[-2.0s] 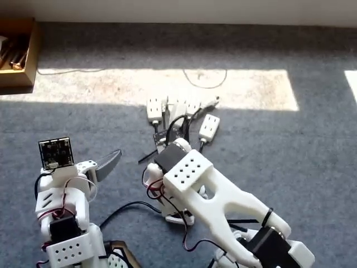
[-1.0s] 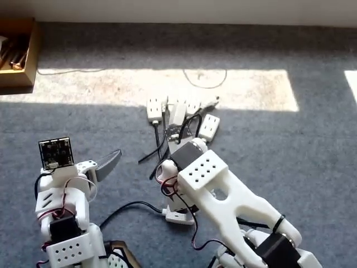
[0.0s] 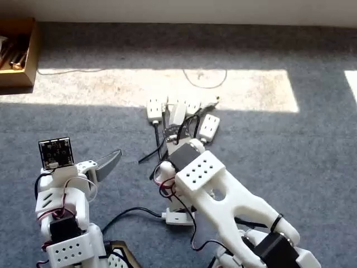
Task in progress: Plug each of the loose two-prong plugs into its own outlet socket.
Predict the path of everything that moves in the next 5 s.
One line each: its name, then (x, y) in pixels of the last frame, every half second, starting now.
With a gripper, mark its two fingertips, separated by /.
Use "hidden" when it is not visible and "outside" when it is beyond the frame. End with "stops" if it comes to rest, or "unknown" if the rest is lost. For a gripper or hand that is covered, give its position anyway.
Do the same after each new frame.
left gripper: (121, 151)/(71, 162) (122, 151)/(72, 161) (121, 151)/(72, 162) (127, 156)/(76, 162) (135, 163)/(82, 164) (141, 170)/(87, 166) (147, 170)/(94, 170) stops
right gripper: (183, 210)/(194, 209) (182, 212)/(194, 210) (186, 215)/(198, 212) (186, 205)/(200, 202) (214, 189)/(232, 188) (262, 174)/(284, 175) (252, 182)/(276, 172) (216, 184)/(237, 170) (210, 186)/(230, 172) (204, 189)/(223, 174) (209, 184)/(216, 178)

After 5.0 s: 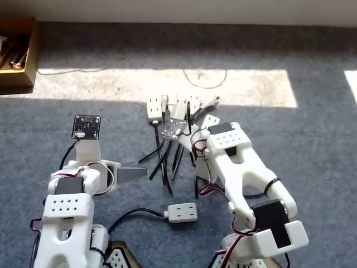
white two-prong plug with black cord: (212, 180) (230, 173) (229, 211) (208, 193) (182, 165) (166, 178) (164, 202) (166, 227) (165, 229) hidden (165, 229)
left gripper: (147, 171)/(95, 173) (148, 171)/(95, 173) (148, 168)/(95, 170) (142, 151)/(85, 154) (128, 134)/(61, 140) (140, 154)/(80, 151) (146, 161)/(89, 155) (141, 158)/(83, 152) (128, 146)/(70, 151) stops
right gripper: (209, 184)/(216, 178) (226, 176)/(233, 170) (225, 213)/(230, 206) (203, 196)/(209, 189) (177, 165)/(183, 159) (161, 178)/(167, 171) (153, 178)/(162, 170) (157, 185)/(172, 171) (161, 231)/(175, 211) (165, 239)/(177, 219) (164, 233)/(182, 217)

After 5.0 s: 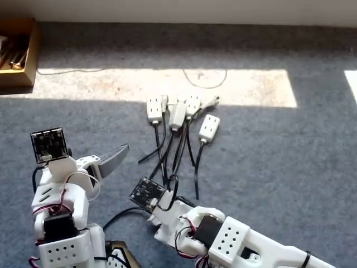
white outlet socket with black cord: (176, 214) (172, 217) (170, 219) (182, 210) (186, 206) (186, 206) (186, 206) (186, 206) (186, 207) (188, 204) (190, 203)
white two-prong plug with black cord: (165, 229) (162, 231) (158, 236) (158, 236) (158, 236) (158, 236) (158, 236) hidden (170, 228) (183, 214) (185, 197)
right gripper: (164, 233)/(182, 217) (164, 234)/(182, 219) (163, 236)/(181, 221) (164, 227)/(183, 209) (158, 233)/(174, 212) (157, 238)/(171, 219) (157, 241)/(169, 222) (156, 241)/(165, 227) (162, 236)/(166, 227) (177, 218)/(182, 211) (180, 201)/(185, 194)

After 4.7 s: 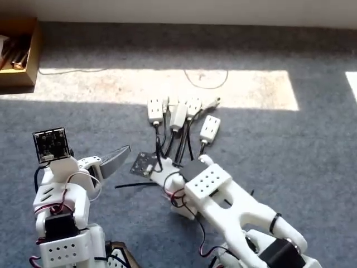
white two-prong plug with black cord: (191, 204) (181, 193) (170, 181) (167, 179) (167, 177) (177, 183) (184, 194) (183, 206) (184, 209) (186, 205) (192, 194)
left gripper: (130, 148)/(72, 151) (131, 145)/(77, 151) (132, 142)/(82, 150) (141, 162)/(106, 160) (149, 165)/(112, 166) (126, 152)/(90, 163) (107, 147)/(73, 164) (100, 150)/(69, 168) stops
right gripper: (186, 208)/(190, 201) (176, 196)/(181, 189) (166, 184)/(171, 178) (162, 182)/(168, 175) (161, 179)/(167, 173) (172, 184)/(179, 179) (178, 194)/(186, 190) (178, 205)/(187, 204) (178, 207)/(187, 206) (178, 202)/(187, 201) (185, 189)/(194, 190)

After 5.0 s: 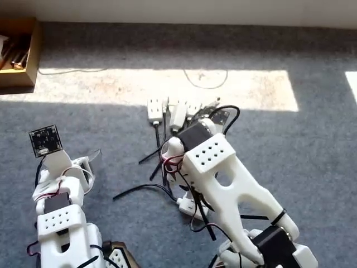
white two-prong plug with black cord: (192, 194) (193, 196) (194, 198) (194, 200) (194, 200) (195, 199) (196, 197) (195, 201) (194, 202) stops
right gripper: (185, 189)/(194, 190) (185, 191)/(194, 192) (186, 193)/(195, 195) (186, 195)/(195, 196) (186, 195)/(195, 196) (187, 194)/(196, 195) (189, 192)/(197, 194) (187, 195)/(196, 197) (186, 197)/(195, 198) stops

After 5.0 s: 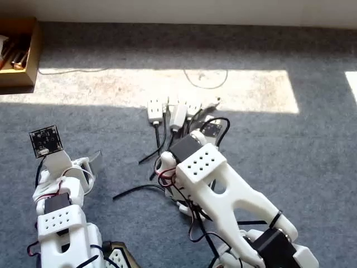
white outlet socket with black cord: (190, 208) (191, 208) (192, 207) (191, 205) (190, 203) (188, 201) stops
white two-prong plug with black cord: (193, 204) (195, 201) (195, 199) (194, 198) (194, 197) (193, 197) (193, 197) (193, 198) (193, 198) (194, 197) (196, 197)
left gripper: (101, 152)/(69, 170) (101, 152)/(69, 170) (101, 152)/(69, 170) (102, 152)/(70, 170) (103, 152)/(71, 170) (104, 152)/(71, 170) (112, 153)/(78, 167) (134, 157)/(94, 160) (159, 191)/(129, 173) (172, 218)/(162, 188) (182, 226)/(180, 194)
right gripper: (186, 199)/(195, 201) (187, 196)/(196, 198) (188, 194)/(197, 196) (186, 195)/(196, 195) (185, 195)/(195, 194) (184, 195)/(204, 191) (204, 185)/(246, 179) (253, 161)/(318, 158) (272, 176)/(336, 178) (267, 201)/(324, 198) (268, 199)/(326, 196)

